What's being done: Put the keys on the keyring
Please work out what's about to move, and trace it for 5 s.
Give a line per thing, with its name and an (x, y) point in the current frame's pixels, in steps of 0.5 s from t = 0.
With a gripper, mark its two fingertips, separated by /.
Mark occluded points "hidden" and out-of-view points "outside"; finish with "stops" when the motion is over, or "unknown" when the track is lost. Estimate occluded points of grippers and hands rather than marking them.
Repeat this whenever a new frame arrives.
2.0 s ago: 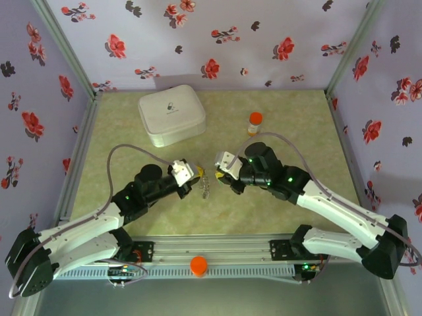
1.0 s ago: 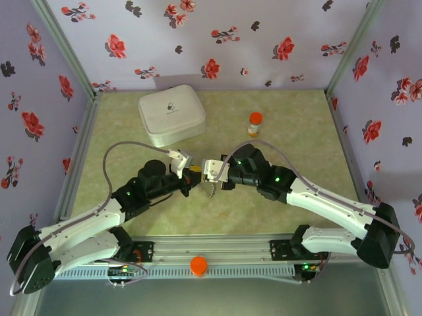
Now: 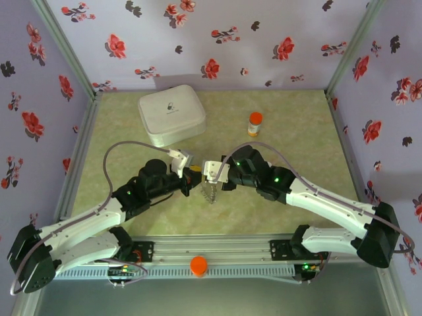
robot's right gripper: (209, 170)/(209, 170) (210, 169)/(210, 169) (210, 169)/(210, 169) (211, 169)/(211, 169) (211, 169)/(211, 169) (209, 170)/(209, 170) (212, 169)/(212, 169) (211, 171)/(211, 171) (210, 174)/(210, 174) (211, 183)/(212, 175) (217, 174)/(219, 168)

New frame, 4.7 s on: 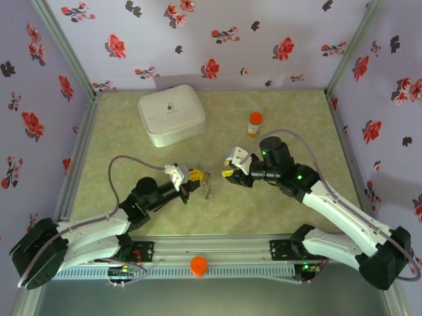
metal plate keyring with small rings: (206, 182) (209, 186) (211, 190) (214, 192) (213, 194) (212, 196) (213, 193) (210, 189) stops
key with green tag: (209, 177) (212, 180) (214, 184) (218, 186) (222, 186) hidden (215, 184) (214, 182) (214, 181) hidden hidden
robot's left gripper: (204, 174)/(204, 174) (210, 180)/(210, 180) (213, 182)/(213, 182) (207, 171)/(211, 182) (210, 178)/(212, 185) (212, 184)/(212, 184) (210, 186)/(210, 186) (210, 179)/(210, 179) stops
robot's right gripper: (223, 173)/(225, 166) (215, 180)/(215, 173) (215, 182)/(215, 180) (217, 179)/(217, 179) (217, 181)/(217, 181) (213, 184)/(214, 178) (217, 183)/(218, 176) (216, 188)/(217, 179) (214, 184)/(215, 177) stops

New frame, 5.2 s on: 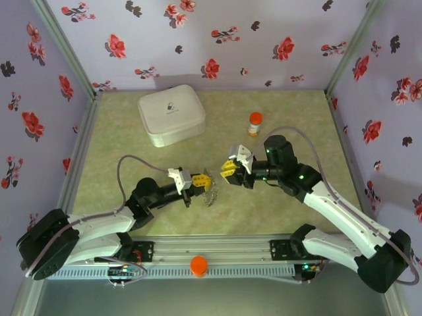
metal plate keyring with small rings: (210, 189) (214, 197) (215, 197) (215, 196) (213, 197) (212, 192) (213, 188) (212, 189) (214, 183) (216, 191) (216, 191)
key with green tag: (214, 184) (217, 189) (219, 189) hidden hidden (216, 181) hidden hidden (219, 181) (221, 185) (223, 187)
robot's left gripper: (211, 180)/(211, 180) (214, 185)/(214, 185) (214, 183)/(215, 189) (212, 180)/(213, 185) (213, 186)/(213, 186) (212, 182)/(212, 182) (212, 178)/(212, 178) (213, 175)/(213, 175) (214, 176)/(214, 176) (216, 180)/(216, 180) (217, 181)/(217, 181)
robot's right gripper: (222, 174)/(223, 169) (216, 185)/(216, 180) (216, 185)/(216, 185) (216, 184)/(216, 184) (215, 188)/(216, 181) (220, 186)/(221, 177) (216, 181)/(217, 178) (216, 182)/(216, 179) (221, 177)/(222, 171) (217, 180)/(217, 177) (220, 181)/(220, 178)

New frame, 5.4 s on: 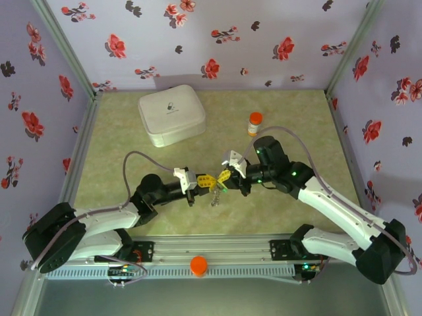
robot's right gripper: (219, 181)/(219, 181) (217, 180)/(217, 180) (219, 179)/(219, 173) (218, 182)/(219, 176) (218, 181)/(218, 180) (217, 183)/(217, 183) (219, 186)/(219, 181) (220, 191)/(223, 178) (219, 185)/(220, 181) (219, 189)/(219, 189) (224, 187)/(225, 179)

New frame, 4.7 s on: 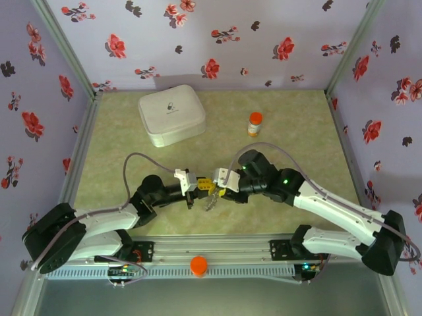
metal plate keyring with small rings: (213, 196) (222, 195) (217, 197) (212, 199) (212, 200) (213, 200) (215, 198) (213, 192) (214, 192) (209, 195) (213, 192)
key with green tag: hidden (224, 185) hidden hidden (220, 196) (220, 194) (220, 192) (220, 186) hidden hidden (222, 180)
robot's right gripper: (220, 192)/(221, 186) (220, 187)/(221, 180) (218, 186)/(219, 183) (219, 184)/(219, 184) (219, 188)/(219, 188) (218, 188)/(218, 188) (217, 189)/(218, 181) (221, 192)/(223, 183) (220, 186)/(220, 185) (220, 186)/(220, 186) (224, 179)/(224, 179)

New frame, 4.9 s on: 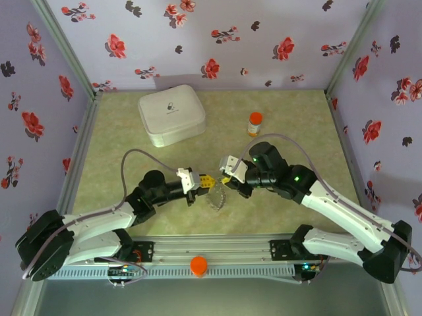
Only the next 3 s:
metal plate keyring with small rings: (215, 194) (205, 187) (195, 181) (188, 176) (194, 176) (199, 177) (202, 177)
key with green tag: (222, 180) hidden hidden hidden hidden hidden (235, 178)
robot's left gripper: (216, 182)/(216, 182) (171, 150)/(194, 167) (119, 145)/(150, 147) (127, 147)/(156, 148) (108, 154)/(134, 150) (107, 158)/(131, 153) (107, 157)/(130, 151)
robot's right gripper: (224, 179)/(224, 179) (205, 172)/(205, 171) (180, 167)/(180, 167) (225, 181)/(225, 180) (238, 172)/(247, 159) (280, 152)/(295, 152) (286, 145)/(302, 148)

